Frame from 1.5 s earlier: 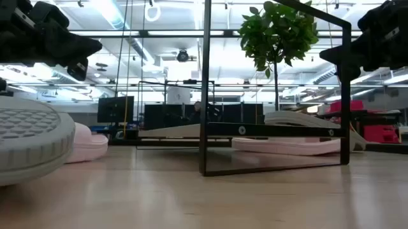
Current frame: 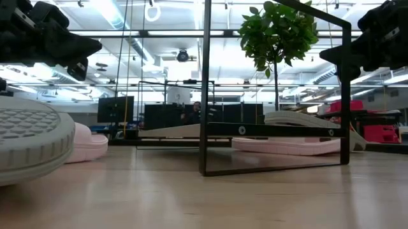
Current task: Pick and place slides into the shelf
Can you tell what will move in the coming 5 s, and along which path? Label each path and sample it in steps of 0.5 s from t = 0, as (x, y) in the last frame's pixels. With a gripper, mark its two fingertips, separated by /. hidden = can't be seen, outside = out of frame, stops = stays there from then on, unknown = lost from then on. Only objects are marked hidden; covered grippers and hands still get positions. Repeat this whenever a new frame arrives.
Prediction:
robot's left gripper: (100, 47)/(99, 45) (101, 47)/(99, 45) (100, 47)/(99, 45) (100, 47)/(99, 45) (101, 47)/(99, 45) (100, 47)/(99, 45) (100, 47)/(99, 45) (100, 46)/(99, 44) (106, 47)/(106, 45) (108, 51)/(108, 49) (109, 53)/(108, 49)
robot's right gripper: (320, 55)/(320, 56) (320, 55)/(320, 56) (320, 55)/(320, 56) (320, 55)/(320, 56) (320, 55)/(320, 56) (320, 55)/(320, 56) (320, 55)/(320, 56) (318, 48)/(318, 49) (315, 47)/(315, 49) (317, 49)/(317, 50) (360, 47)/(361, 49)

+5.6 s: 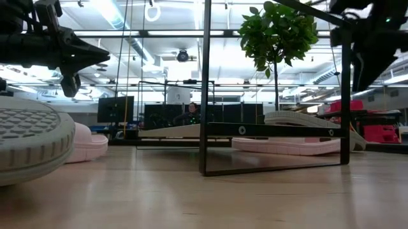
beige slide sandal: (314, 130) (314, 130) (314, 130) (314, 131) (314, 132) (314, 132) (314, 125) (304, 93) (266, 60) (229, 27) (215, 17)
robot's right gripper: (362, 92)/(357, 91) (340, 104)/(333, 101) (315, 110)/(305, 102) (301, 122)/(293, 112) (295, 127)/(290, 116) (293, 126)/(291, 120) (293, 113)/(292, 112) (285, 65)/(284, 64) outside outside outside

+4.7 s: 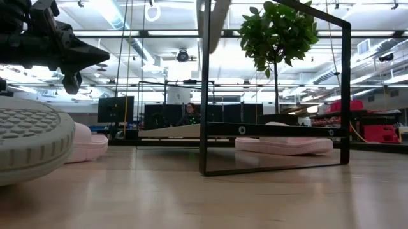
beige slide sandal: (214, 14) (215, 19) (205, 49) (189, 55) (176, 58) (174, 50) (172, 37) (172, 30) (170, 20) (172, 17) (176, 15)
robot's left gripper: (108, 60)/(108, 58) (108, 55)/(108, 53) (104, 48)/(103, 45) (101, 48)/(100, 41) (99, 63)/(100, 46) (102, 67)/(108, 46) (109, 64)/(113, 46) (128, 50)/(129, 30) (148, 36)/(146, 17) (148, 31)/(148, 19) (147, 26)/(146, 13)
robot's right gripper: outside outside (243, 29)/(243, 31) (218, 39)/(218, 41) (212, 34)/(213, 35) (210, 25)/(210, 26) (211, 14)/(211, 15) (209, 2)/(209, 3) outside outside outside

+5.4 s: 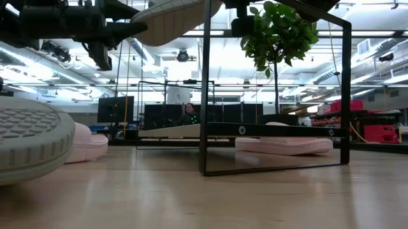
beige slide sandal: (175, 15) (173, 24) (172, 34) (168, 52) (164, 76) (160, 100) (168, 107) (174, 110) (176, 113) (173, 115) (171, 117)
robot's left gripper: (146, 27)/(145, 17) (146, 31)/(146, 26) (139, 38)/(139, 34) (124, 45)/(125, 42) (119, 64)/(121, 60) (122, 87)/(124, 83) (129, 101)/(131, 97) (138, 99)/(140, 96) (140, 105)/(142, 101) (137, 110)/(141, 103) (132, 121)/(141, 107)

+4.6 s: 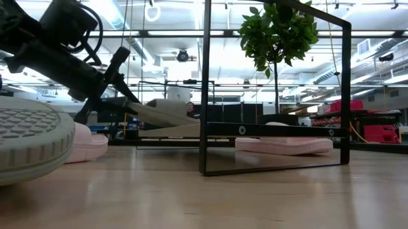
robot's left gripper: (136, 112)/(141, 104) (132, 122)/(142, 107) (132, 125)/(144, 109) (133, 128)/(145, 111) (134, 128)/(147, 109) (126, 137)/(146, 113) (132, 105)/(147, 76) (104, 54)/(118, 18) (7, 52)/(30, 16) outside outside
robot's right gripper: outside outside outside outside outside outside/(235, 1) outside outside outside stops

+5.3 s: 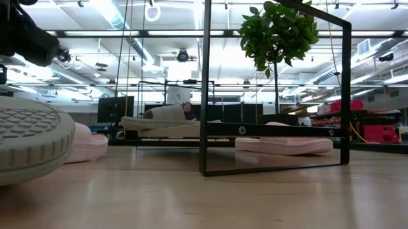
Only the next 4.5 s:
beige slide sandal: (13, 140) (13, 140) (10, 143) (15, 146) (65, 83) (116, 20) (164, 6) (182, 2) (188, 1) (189, 1)

